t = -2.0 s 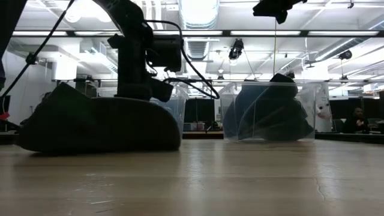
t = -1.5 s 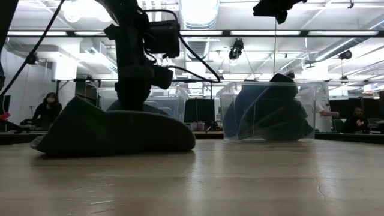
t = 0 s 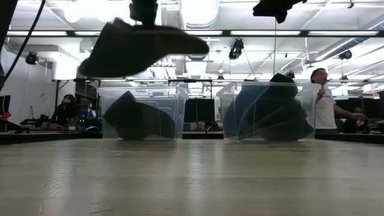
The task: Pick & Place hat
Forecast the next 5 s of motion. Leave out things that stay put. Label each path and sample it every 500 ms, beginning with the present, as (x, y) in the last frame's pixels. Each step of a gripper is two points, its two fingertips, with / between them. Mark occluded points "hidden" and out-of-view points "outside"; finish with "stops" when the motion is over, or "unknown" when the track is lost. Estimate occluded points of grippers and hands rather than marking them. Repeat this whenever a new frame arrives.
dark baseball cap: (140, 49) (156, 39) (151, 54) (158, 59) (163, 66) (155, 77) (151, 83) (144, 94) (139, 102) (134, 110) (135, 112)
clear plastic bin: (143, 113) (143, 113) (143, 113) (143, 113) (143, 113) (143, 113) (141, 113) (133, 112) (127, 112) stops
dark olive cap: (138, 117) (138, 117) (138, 117) (138, 117) (138, 117) (138, 117) (136, 117) (127, 117) (121, 118) (116, 119) (118, 119)
robot's left gripper: (152, 29)/(152, 29) (158, 20)/(158, 20) (153, 38)/(153, 38) (156, 49)/(156, 49) (163, 52)/(163, 52) (158, 61)/(158, 61) (155, 65)/(155, 65) (148, 80)/(148, 80) (144, 90)/(144, 90) (142, 100)/(142, 100) (144, 103)/(144, 103)
robot's right gripper: (253, 11)/(252, 15) outside/(263, 2) outside/(294, 3) (297, 8)/(296, 14) (296, 11)/(295, 17) stops

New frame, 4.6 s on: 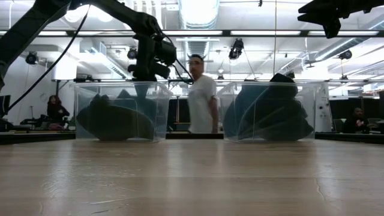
dark baseball cap: (133, 112) (136, 112) (139, 113) (141, 113) stops
clear plastic bin: (122, 112) (125, 112) (127, 112) (129, 112) stops
dark olive cap: (115, 119) (119, 119) (122, 119) (126, 119) stops
robot's left gripper: (142, 102)/(142, 102) (145, 103)/(145, 103) (147, 103)/(147, 103) (149, 103)/(148, 103) (149, 94)/(149, 95) (146, 60)/(148, 60) (139, 7)/(141, 0) outside (108, 2)/outside (103, 47)/(102, 37) (102, 65)/(102, 55)
robot's right gripper: (297, 13)/(296, 19) (297, 13)/(296, 19) (296, 13)/(296, 19) (296, 13)/(296, 19) (296, 13)/(296, 19) (297, 13)/(296, 19) (298, 11)/(297, 18) outside (305, 19)/(302, 26) (295, 58)/(295, 62) (293, 63)/(293, 68)

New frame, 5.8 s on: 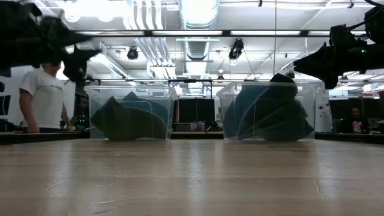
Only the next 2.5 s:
robot's left gripper: (101, 56)/(94, 44) (103, 94)/(106, 88) (106, 93)/(107, 87) (106, 92)/(107, 86) (103, 69)/(103, 61) (103, 67)/(103, 59)

